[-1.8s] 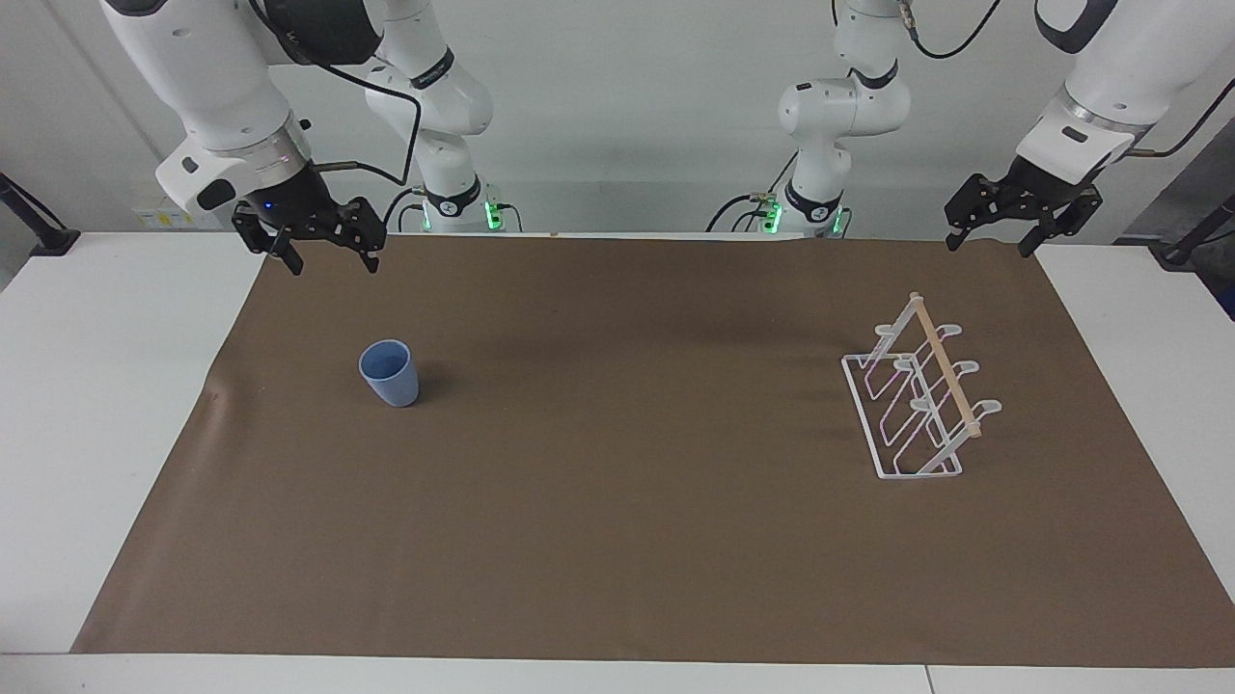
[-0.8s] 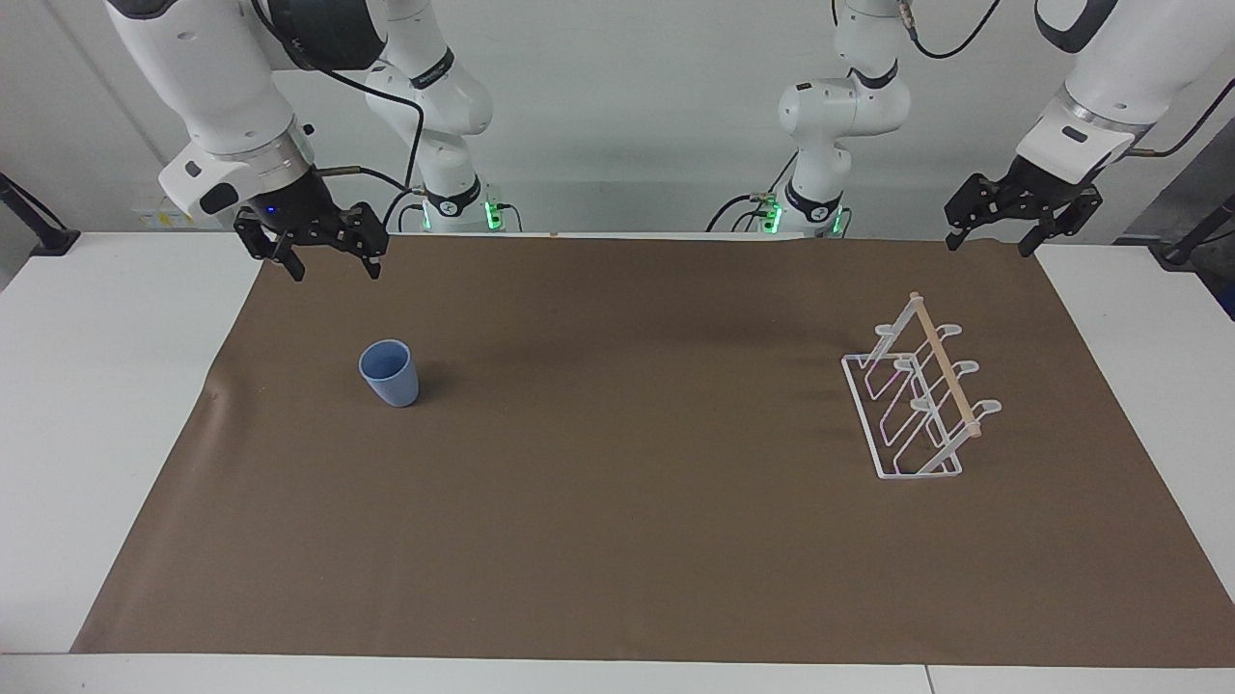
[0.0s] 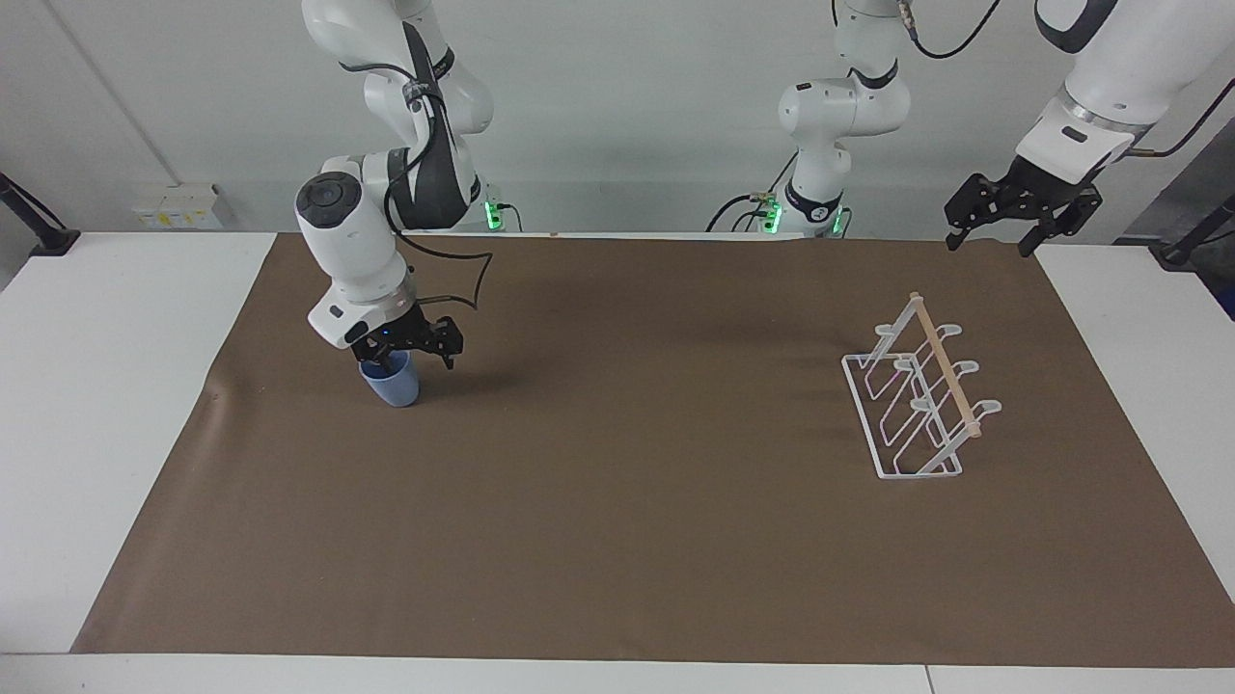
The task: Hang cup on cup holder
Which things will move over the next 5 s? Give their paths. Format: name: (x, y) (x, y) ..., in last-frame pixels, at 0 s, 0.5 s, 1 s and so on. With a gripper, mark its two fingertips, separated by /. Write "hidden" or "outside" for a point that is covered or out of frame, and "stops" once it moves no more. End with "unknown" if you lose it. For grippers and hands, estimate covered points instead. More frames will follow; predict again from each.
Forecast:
blue plastic cup: (390, 372) (390, 372) (393, 376) (396, 380) (396, 382) (396, 377) (422, 357) (563, 319) (667, 290) (738, 262) (775, 238)
robot's left gripper: (956, 244)/(1023, 250) (956, 244)/(1023, 249) (955, 244)/(1022, 249) (950, 245)/(1015, 250) (947, 245)/(1011, 247) (931, 244)/(992, 240) (884, 246)/(915, 224) (865, 255)/(862, 223) (871, 266)/(844, 230) (826, 275)/(806, 236) (826, 271)/(808, 233)
robot's right gripper: (393, 370)/(449, 366) (394, 374)/(449, 367) (405, 375)/(437, 370) (416, 373)/(420, 372) (417, 373)/(420, 372) (415, 363)/(418, 363) (470, 324)/(473, 324) (580, 297)/(583, 295) (671, 268)/(674, 266) (775, 214)/(778, 212) (794, 203)/(797, 201)

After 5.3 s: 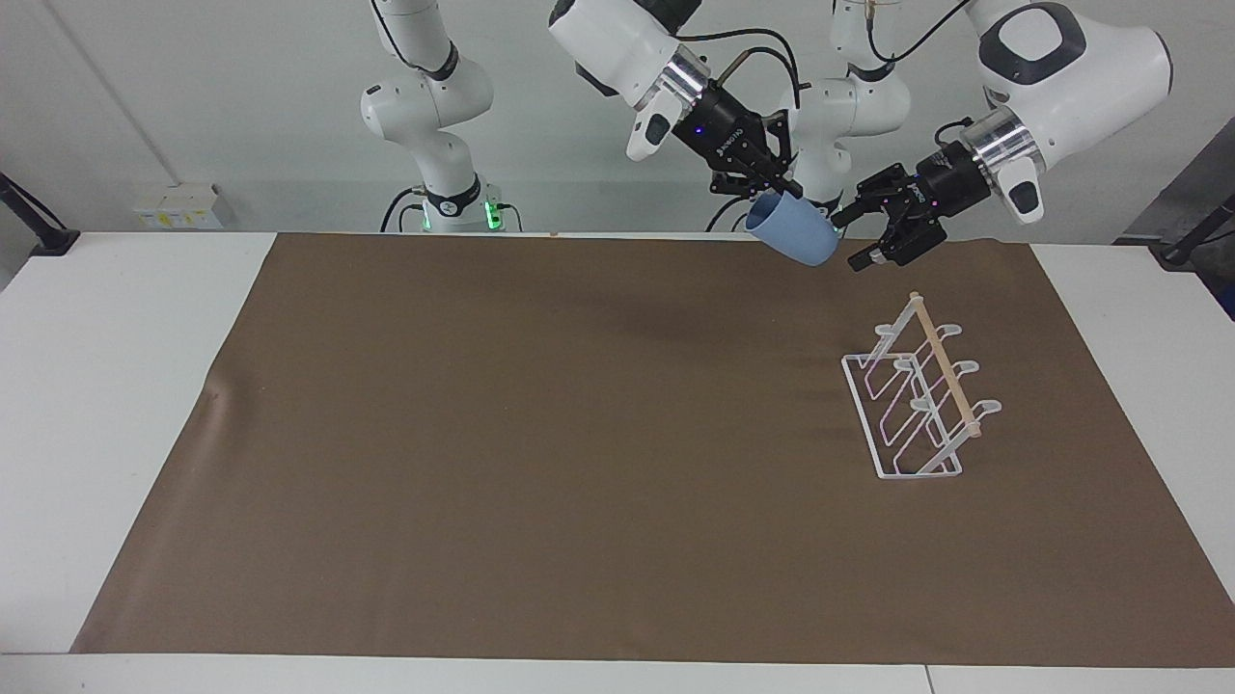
blue plastic cup: (793, 227) (793, 227) (791, 227) (791, 227) (789, 228) (786, 233) (797, 237) (833, 258) (884, 288) (914, 312) (954, 367)
robot's left gripper: (853, 264)/(835, 225) (840, 264)/(827, 225) (818, 263)/(809, 225) (816, 264)/(807, 226) (803, 263)/(797, 230) (802, 263)/(797, 233) (815, 268)/(809, 238) (856, 287)/(854, 256) (917, 316)/(915, 287) (971, 340)/(979, 308) (971, 390)/(983, 355)
robot's right gripper: (798, 198)/(801, 196) (797, 198)/(800, 196) (797, 198)/(800, 196) (797, 199)/(799, 196) (793, 203)/(796, 201) (793, 204)/(796, 201) (775, 214)/(810, 185) (760, 221)/(806, 184) (683, 262)/(729, 225) (581, 266)/(626, 241) (446, 259)/(499, 248)

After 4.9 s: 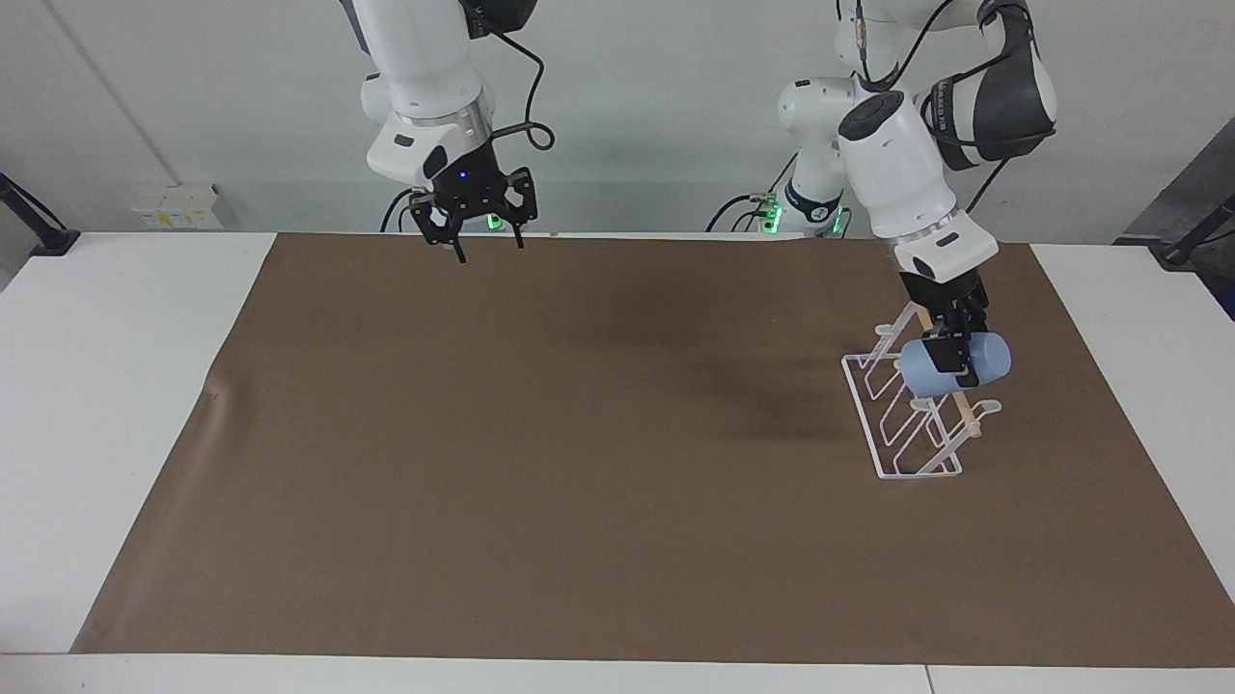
blue plastic cup: (953, 362) (957, 385) (949, 387) (946, 387) (905, 422) stops
robot's left gripper: (976, 379)/(988, 344) (976, 404)/(990, 368) (967, 406)/(984, 370) (956, 408)/(975, 373) (945, 411)/(968, 374) (949, 410)/(976, 367) (915, 404)/(950, 368) (895, 344)/(943, 321) (909, 290)/(969, 278) (959, 271)/(1024, 266) (950, 265)/(1015, 261)
robot's right gripper: (467, 258)/(520, 245) (404, 259)/(460, 254) (379, 260)/(442, 256) (368, 259)/(437, 255) stops

